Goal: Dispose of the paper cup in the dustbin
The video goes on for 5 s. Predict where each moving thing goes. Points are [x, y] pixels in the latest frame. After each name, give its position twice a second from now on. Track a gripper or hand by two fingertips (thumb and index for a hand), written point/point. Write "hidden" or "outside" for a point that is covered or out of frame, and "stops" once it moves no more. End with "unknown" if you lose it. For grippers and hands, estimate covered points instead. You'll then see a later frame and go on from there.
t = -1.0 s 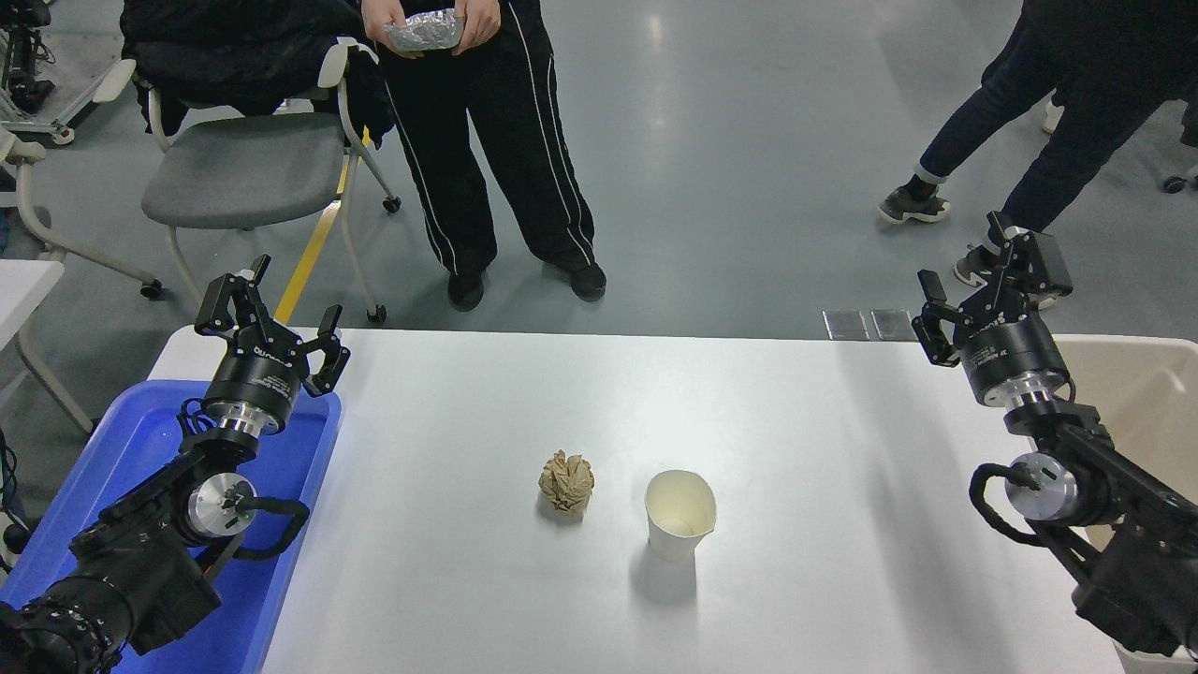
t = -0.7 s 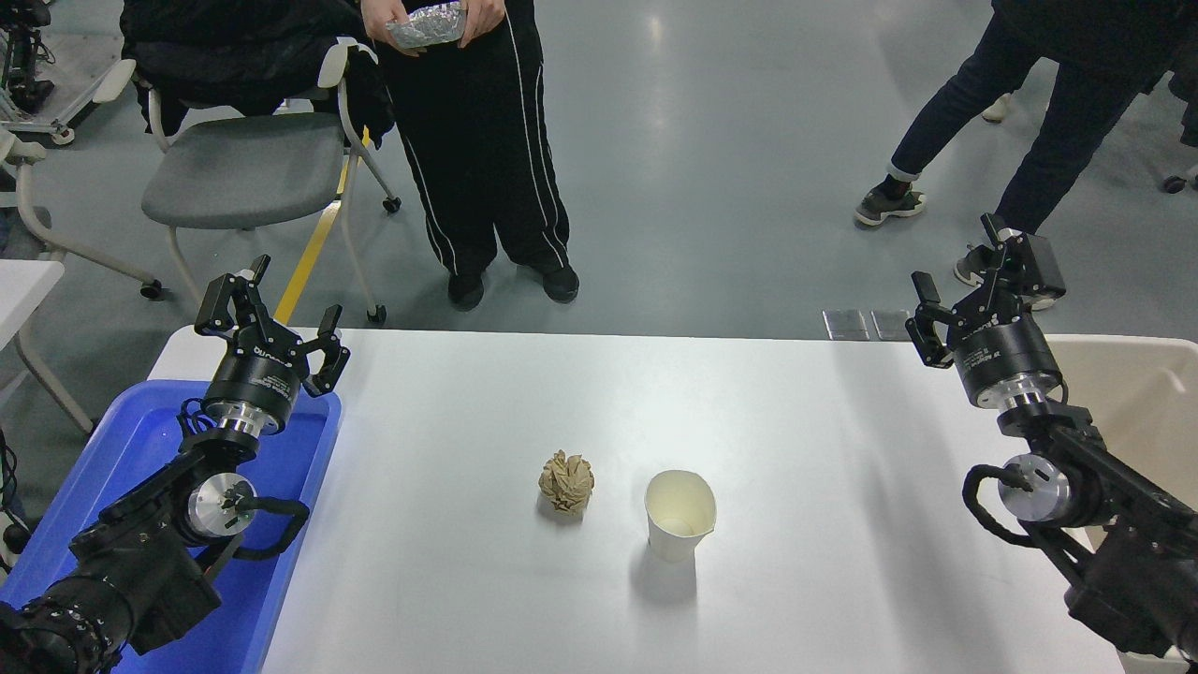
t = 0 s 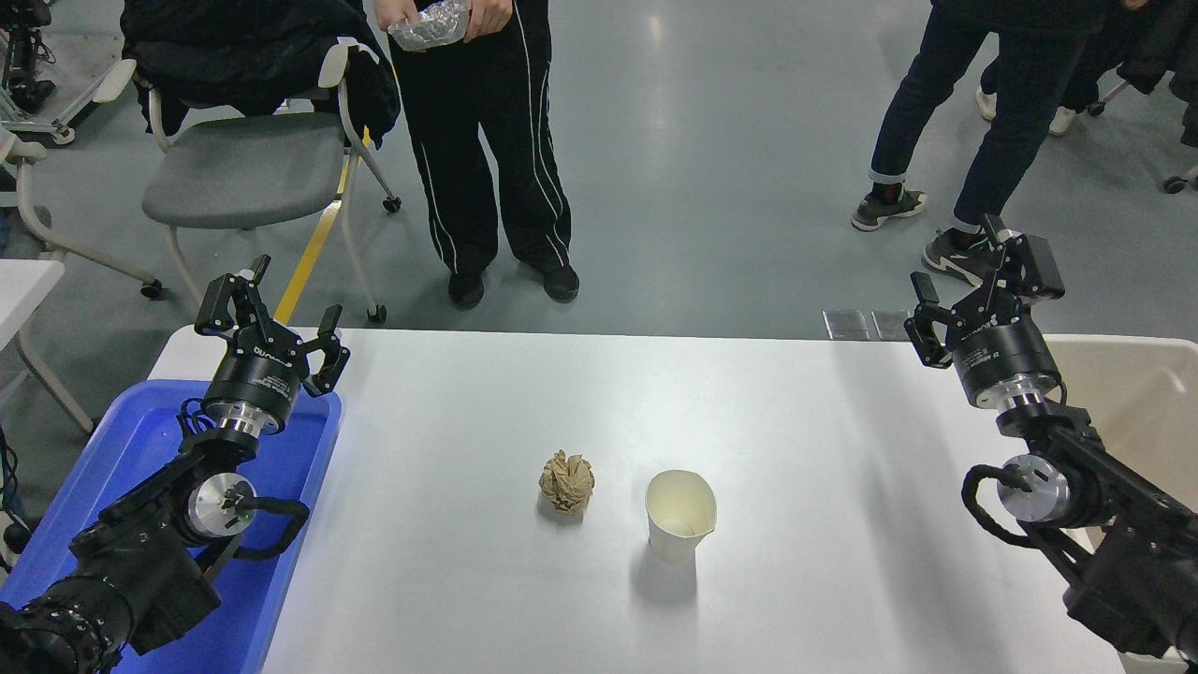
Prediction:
white paper cup: [680, 513] [680, 513] [680, 513] [680, 513] [680, 513] [680, 513] [680, 513] [680, 513] [687, 509] [693, 474] [691, 398]
aluminium foil tray: [432, 24] [453, 21] [455, 4] [446, 2] [446, 2] [453, 0] [451, 0] [462, 5] [461, 7] [491, 9] [510, 9]
long metal reacher tool: hidden hidden hidden [1167, 259] [1151, 202] hidden hidden [1039, 286] [1035, 277] [1034, 271] [983, 183]
right gripper: [919, 275]/[988, 217] [945, 283]/[1014, 225] [956, 274]/[1025, 214] [898, 249]/[932, 202] [803, 264]/[807, 253] [705, 364]/[703, 353] [662, 462]/[658, 451] [673, 508]/[670, 497] [694, 500]/[690, 491] [706, 468]/[702, 459] [714, 397]/[713, 385]
left hand: [414, 15]/[402, 34] [430, 19]/[423, 41] [427, 11]/[440, 30] [414, 7]/[427, 29] [416, 9]/[427, 32] [423, 6]/[431, 26] [423, 2]/[434, 19] [439, 11]/[440, 26] [445, 17]/[447, 32] [475, 18]/[475, 32] [489, 18]/[487, 34]
right hand: [472, 9]/[466, 41] [488, 13]/[485, 45] [494, 8]/[481, 32] [482, 4]/[472, 25] [483, 6]/[474, 28] [485, 6]/[481, 30] [481, 2]/[476, 23] [486, 2]/[492, 13] [490, 2]/[496, 13] [520, 6]/[522, 21] [537, 13]/[531, 36]

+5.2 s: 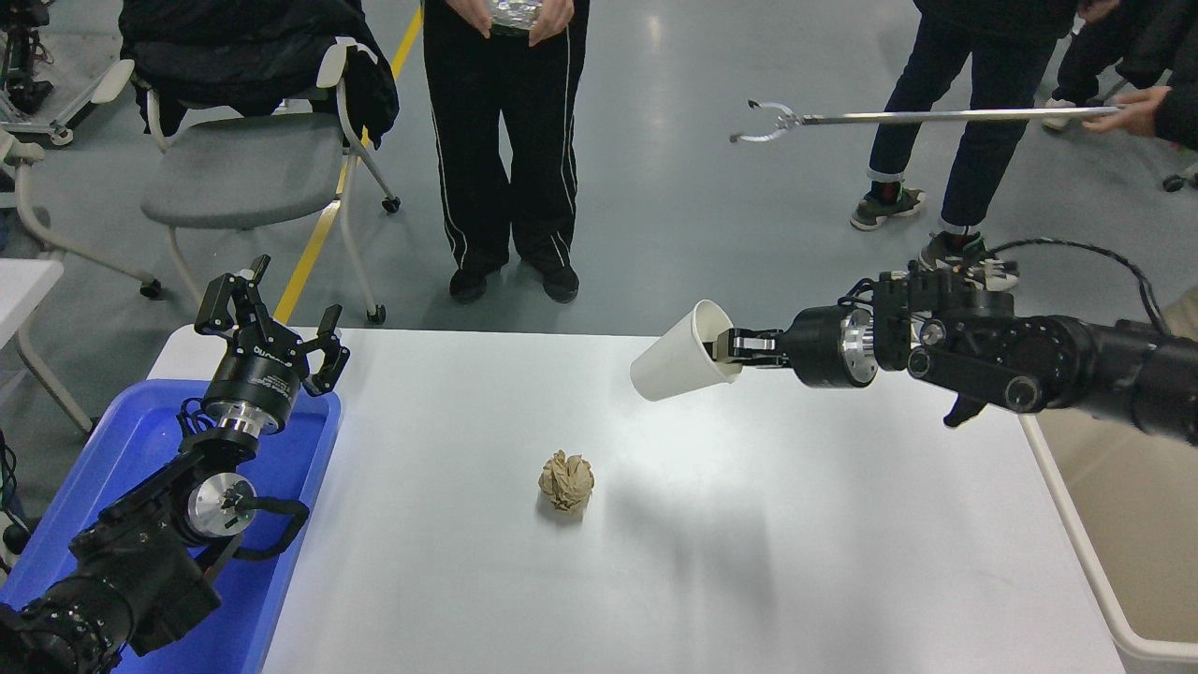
white paper cup: [687, 354] [724, 219] [902, 124] [1110, 188] hidden [1151, 477] [1150, 492] hidden hidden hidden hidden
aluminium foil tray: [513, 9] [426, 26] [377, 24] [414, 17] [497, 13] [588, 13] [673, 31] [713, 76] [774, 134] [886, 185] [950, 203]
long metal reacher tool: [945, 118] [769, 46] [850, 219] [947, 231] [1073, 238] hidden hidden hidden hidden hidden hidden
right gripper: [717, 354]/[717, 341] [767, 235]/[773, 218] [934, 155]/[942, 138] outside outside [1166, 481]/[1164, 461] [1152, 493]/[1151, 473] [1160, 447]/[1161, 427] [1173, 347]/[1174, 319] [1160, 202]/[1179, 157] [1104, 142]/[1173, 83]
left hand: [489, 17]/[487, 36] [398, 13]/[396, 43] [344, 15]/[347, 49] [383, 9]/[394, 45] [465, 11]/[475, 38] [548, 16]/[558, 34] [632, 37]/[636, 58] [669, 79]/[670, 104] [730, 125]/[725, 153] [842, 158]/[828, 189] [916, 170]/[898, 200]
right hand: [539, 17]/[530, 45] [446, 34]/[444, 78] [413, 15]/[411, 53] [454, 6]/[451, 37] [538, 3]/[533, 24] [611, 2]/[608, 13] [664, 22]/[677, 27] [708, 69]/[727, 74] [802, 136]/[814, 147] [952, 196]/[947, 216] [1000, 198]/[990, 217]
far right hand: [1114, 101]/[1084, 125] [925, 36]/[897, 51] [983, 221]/[974, 234] [1087, 177]/[1088, 202] [1153, 106]/[1161, 137] outside outside outside outside outside outside

